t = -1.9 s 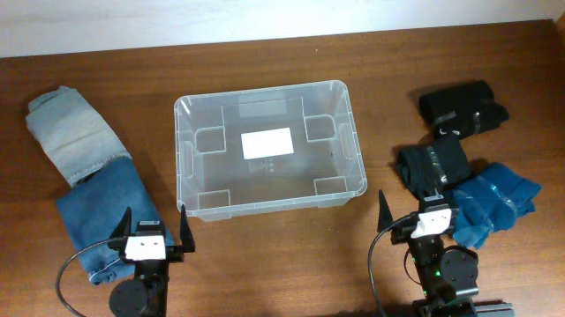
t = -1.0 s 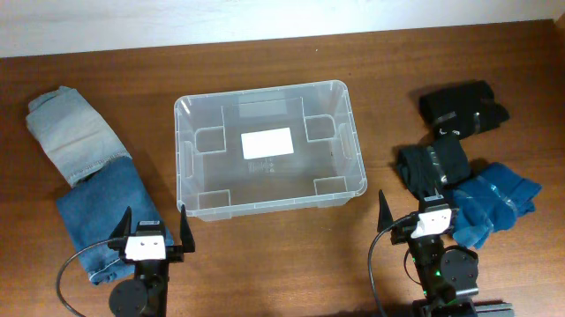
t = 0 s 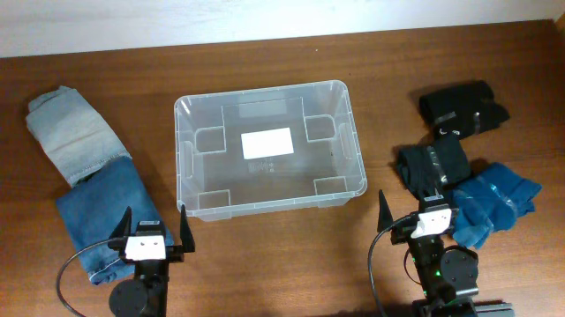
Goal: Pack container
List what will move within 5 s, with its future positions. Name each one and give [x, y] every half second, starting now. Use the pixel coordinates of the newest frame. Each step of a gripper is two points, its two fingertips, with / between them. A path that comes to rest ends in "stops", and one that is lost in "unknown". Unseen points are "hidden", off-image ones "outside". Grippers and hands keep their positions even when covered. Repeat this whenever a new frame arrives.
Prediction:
robot's left gripper: [132, 208]/[182, 207] [132, 208]/[182, 207] [132, 208]/[182, 207] [132, 208]/[182, 207] [132, 208]/[182, 207] [132, 208]/[182, 207] [132, 208]/[182, 207] [132, 208]/[182, 207] [128, 207]/[178, 203] [124, 179]/[175, 175] [133, 170]/[181, 167]
robot's right gripper: [382, 192]/[427, 183] [382, 192]/[427, 183] [382, 192]/[427, 183] [382, 192]/[427, 183] [382, 192]/[427, 183] [382, 192]/[427, 183] [382, 192]/[427, 183] [381, 192]/[426, 183] [387, 191]/[432, 186] [405, 176]/[452, 180] [507, 210]/[535, 249]

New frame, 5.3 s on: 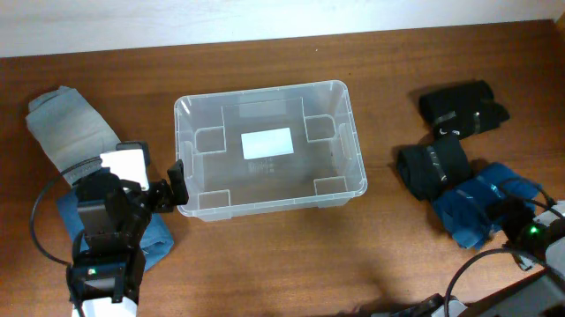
rolled blue garment: [485, 203] [464, 168] [443, 132] [373, 123] [230, 156] [233, 165] [233, 165] [233, 165] [234, 165] [237, 166] [240, 167]
small rolled black garment: [433, 166] [433, 166] [433, 166] [433, 166] [433, 166] [433, 166] [433, 166] [430, 166] [412, 167] [360, 169] [309, 172]
robot's left gripper: [131, 166]/[180, 163] [131, 166]/[180, 163] [132, 166]/[180, 163] [78, 198]/[124, 177] [83, 208]/[126, 185] stops
robot's right gripper: [487, 208]/[509, 243] [478, 200]/[485, 216] [504, 174]/[509, 182] [333, 109]/[341, 108] [231, 157]/[239, 158] [237, 150]/[274, 145] [454, 122]/[485, 153] [428, 165]/[449, 191] [425, 174]/[425, 174] [336, 139]/[337, 138] [309, 177]/[329, 165]

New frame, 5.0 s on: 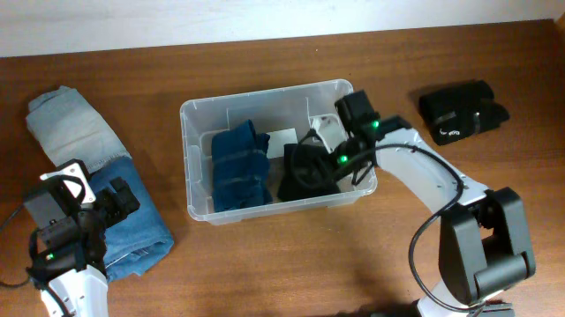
large rolled black garment: [462, 110] [462, 110] [462, 110] [459, 110] [405, 117] [318, 142] [297, 164] [302, 164] [301, 164] [295, 166] [295, 166]
robot's left gripper: [83, 207]/[125, 185] [83, 208]/[126, 185] [83, 208]/[126, 185] [83, 208]/[126, 185] [83, 208]/[126, 185] [83, 208]/[126, 186] [84, 209]/[126, 186] [84, 209]/[127, 186] [85, 212]/[127, 189] [41, 233]/[83, 201] [70, 239]/[94, 211]
robot's right gripper: [309, 177]/[329, 165] [398, 77]/[441, 87] [461, 130]/[476, 158] [445, 122]/[448, 132] [446, 98]/[447, 98] [296, 169]/[296, 169] [307, 166]/[319, 157] [337, 103]/[377, 88] [378, 151]/[388, 150] [381, 149]/[404, 150] [382, 148]/[406, 150]

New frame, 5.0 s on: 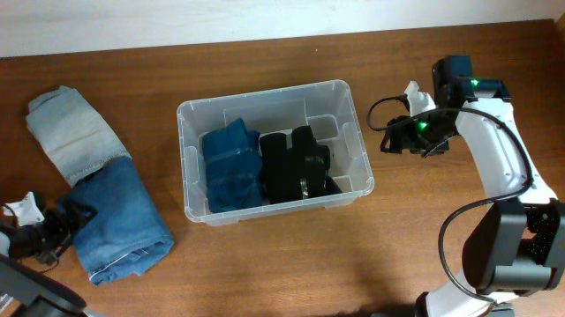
folded dark blue jeans: [115, 220] [101, 205] [88, 189] [125, 144] [228, 101] [311, 129] [318, 148] [316, 152] [312, 155] [303, 155] [303, 154]
robot's left gripper: [70, 239]/[94, 211] [88, 237]/[108, 216] [113, 220]/[115, 217] [87, 134]/[92, 132] [229, 90]/[236, 89] [300, 117]/[306, 114] [293, 143]/[324, 132] [287, 94]/[287, 94] [294, 171]/[294, 171] [271, 171]/[277, 172] [145, 105]/[194, 95]
robot's right gripper: [382, 148]/[406, 150] [382, 148]/[406, 149] [382, 148]/[406, 149] [382, 148]/[406, 150] [394, 148]/[418, 151] [403, 149]/[428, 154] stops

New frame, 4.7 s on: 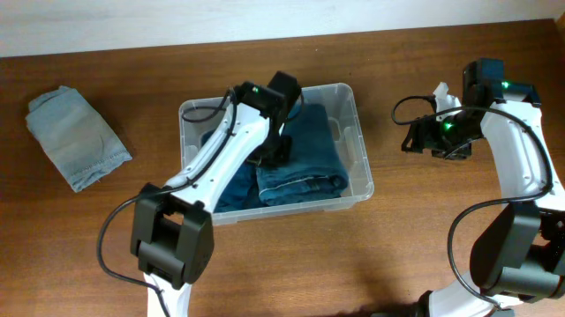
folded light blue jeans: [77, 138] [77, 138] [77, 138] [77, 138] [81, 136] [87, 132] [109, 124] [220, 93] [251, 111] [263, 142] [239, 152]
robot's left gripper: [263, 161]/[270, 162] [68, 122]/[115, 95] [32, 174]/[60, 141] [48, 171]/[75, 145] [65, 154]/[78, 139] [78, 149]/[81, 146] [66, 109]/[70, 106] [198, 84]/[204, 84] [266, 111]/[273, 109] [247, 154]/[253, 152] [200, 159]/[232, 150]

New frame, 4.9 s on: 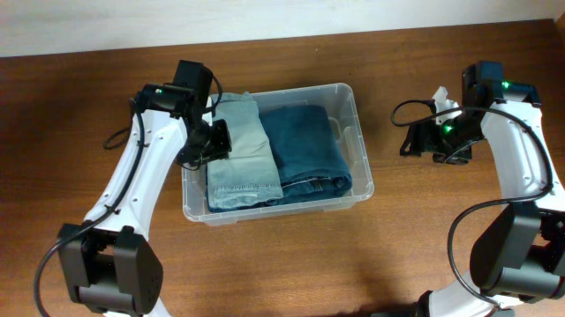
folded dark blue jeans: [303, 154] [305, 155] [307, 156] [311, 159] [314, 163] stops
folded light blue jeans: [240, 151] [233, 154] [237, 158] [239, 162] [241, 166] stops
robot's left gripper: [213, 158]/[225, 155] [206, 113]/[221, 111] [246, 122]/[246, 122] [242, 133]/[242, 133] [128, 113]/[177, 100] [90, 124]/[139, 105] [103, 213]/[152, 193] [121, 259]/[167, 239] stops
robot's right gripper: [401, 153]/[429, 158] [402, 153]/[429, 159] [402, 153]/[429, 159] [402, 153]/[429, 159] [375, 119]/[414, 116] [380, 109]/[424, 101] [394, 190]/[442, 180] [395, 197]/[443, 187] [399, 195]/[451, 182] [384, 192]/[431, 180] [383, 193]/[429, 180]

